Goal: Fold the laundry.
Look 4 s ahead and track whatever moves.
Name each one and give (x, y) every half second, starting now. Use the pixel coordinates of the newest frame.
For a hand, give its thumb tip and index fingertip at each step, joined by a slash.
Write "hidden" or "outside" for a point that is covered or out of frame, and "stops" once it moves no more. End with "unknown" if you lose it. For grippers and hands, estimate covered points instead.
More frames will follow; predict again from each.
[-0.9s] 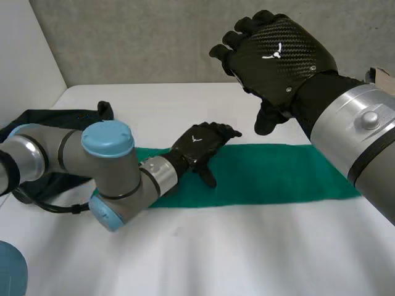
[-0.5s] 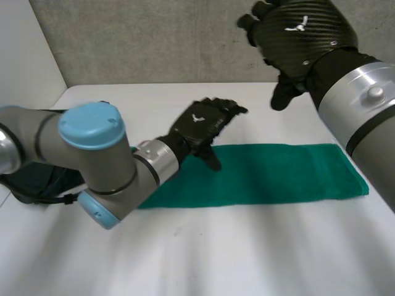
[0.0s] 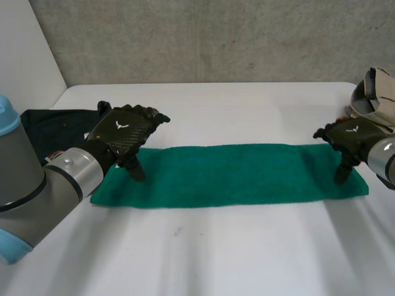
green towel: (230, 175) (239, 176) (250, 176) (229, 185) (192, 197) (182, 201) (175, 203) stops
left robot hand: (141, 178)/(169, 120) (153, 182)/(181, 121) (148, 175)/(176, 111) (148, 171)/(177, 104) (155, 174)/(187, 104) (155, 169)/(181, 97) (161, 196)/(180, 127) (160, 231)/(171, 169) (175, 203)/(205, 128)
right robot hand: (338, 181)/(315, 136) (364, 183)/(343, 160) (327, 154)/(302, 129) (279, 172)/(251, 132) (251, 220)/(221, 169) (217, 204)/(187, 146) (200, 206)/(173, 147) (210, 216)/(185, 164) (208, 237)/(177, 183)

